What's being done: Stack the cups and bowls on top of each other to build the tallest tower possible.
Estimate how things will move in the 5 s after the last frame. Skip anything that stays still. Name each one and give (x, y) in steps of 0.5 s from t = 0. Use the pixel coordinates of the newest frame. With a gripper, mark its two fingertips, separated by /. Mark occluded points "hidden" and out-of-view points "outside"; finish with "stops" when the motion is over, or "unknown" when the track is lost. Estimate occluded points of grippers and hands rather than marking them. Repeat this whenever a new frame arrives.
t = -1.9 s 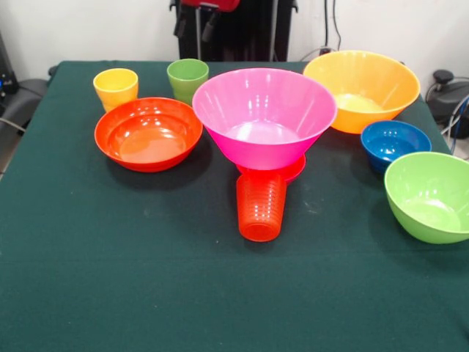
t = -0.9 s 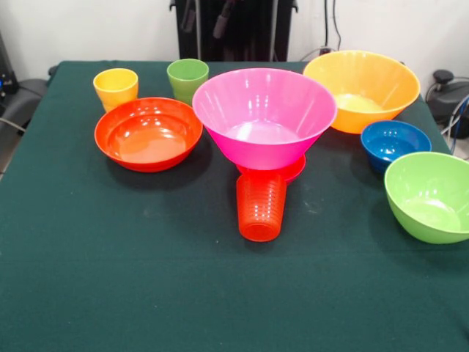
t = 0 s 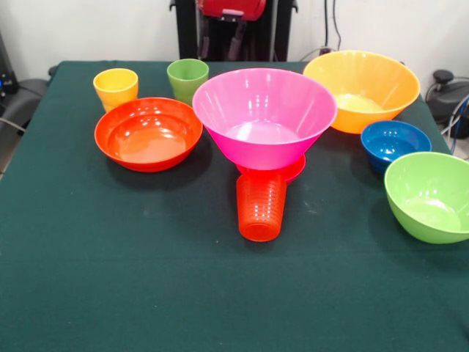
robot gripper: (202, 58)/(232, 60) (205, 60)/(233, 63) (199, 61)/(227, 64) (188, 60)/(217, 63) (176, 59)/(206, 62) (170, 62)/(201, 66) (175, 69)/(206, 73) (183, 73)/(214, 76) (187, 74)/(218, 77) (188, 73)/(218, 76) (192, 76)/(221, 78)

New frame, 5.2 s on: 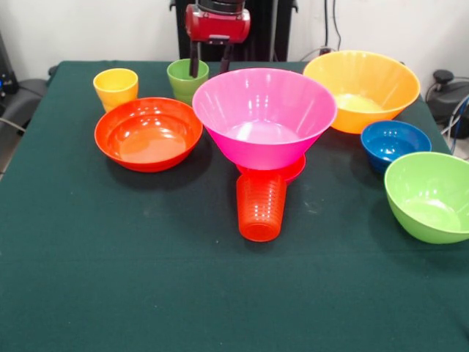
robot gripper: (193, 77)/(223, 78) (196, 78)/(225, 79) (197, 78)/(226, 79) (195, 74)/(224, 76) (190, 71)/(218, 73) (190, 71)/(217, 73) (191, 71)/(218, 73) (190, 72)/(217, 73) (188, 72)/(215, 74) (192, 76)/(215, 78) (202, 79)/(212, 80)

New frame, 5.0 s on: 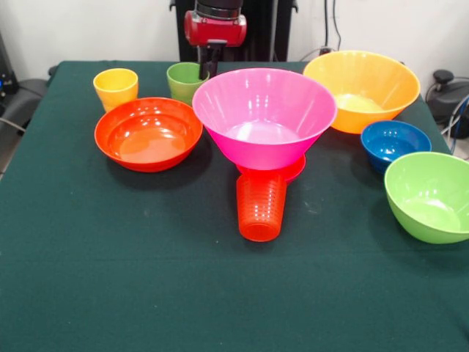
green plastic cup: (188, 87) (189, 87) (187, 85) (187, 81) (188, 76) (190, 70) (193, 64) (197, 41) (199, 24) (209, 7) (236, 3)
robot gripper: (202, 79)/(212, 80) (205, 79)/(214, 80) (203, 77)/(213, 78) (202, 73)/(213, 74) (204, 67)/(214, 69) (206, 61)/(216, 63) (210, 54)/(220, 56) (215, 30)/(225, 33) (218, 12)/(229, 14) (228, 0)/(239, 0) (255, 0)/(267, 0)

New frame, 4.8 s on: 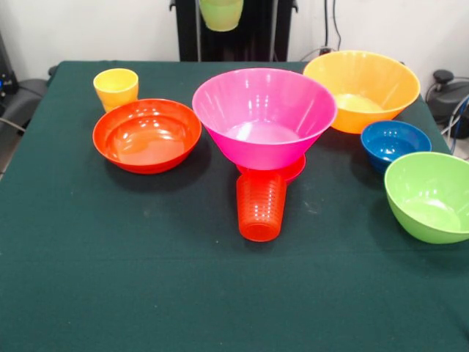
green plastic cup: (221, 1) (259, 4) (284, 19) (284, 34) (276, 46) (271, 57) (266, 63) (270, 64) (271, 71) (264, 83) (258, 94)
robot gripper: (240, 0)/(251, 0) (279, 0)/(291, 0) (306, 0)/(319, 0) (305, 21)/(318, 21) (296, 34)/(309, 33) (291, 45)/(303, 45) (286, 52)/(298, 50) (290, 53)/(302, 51) (290, 58)/(302, 57) (284, 69)/(296, 67) (278, 79)/(290, 78)

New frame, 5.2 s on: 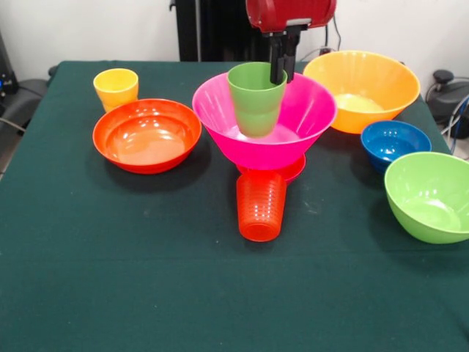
green plastic cup: (256, 98) (254, 100) (259, 100) (260, 100) (261, 101) (268, 107) (273, 115) (265, 115) (258, 114) (256, 115) (262, 119)
robot gripper: (276, 84)/(288, 82) (273, 85)/(285, 84) (278, 85)/(290, 84) (279, 85)/(292, 84) (281, 86)/(293, 85) (287, 92)/(298, 90) (290, 100)/(301, 98) (282, 100)/(294, 98) (276, 100)/(287, 98) (274, 101)/(286, 99) (280, 105)/(291, 103)

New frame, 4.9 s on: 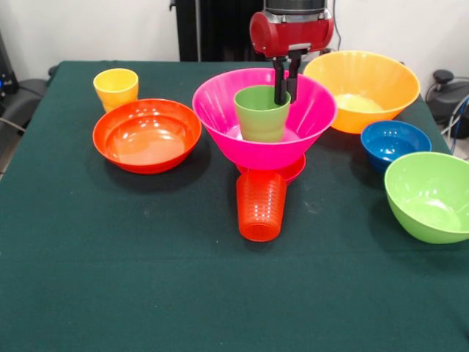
robot gripper: (280, 105)/(291, 103) (278, 105)/(289, 103) (279, 108)/(290, 106) (279, 109)/(290, 107) (269, 111)/(299, 105) (267, 111)/(300, 104) (268, 104)/(301, 98) (267, 77)/(301, 73) (278, 41)/(312, 41) (287, 27)/(320, 27) (290, 22)/(321, 22)

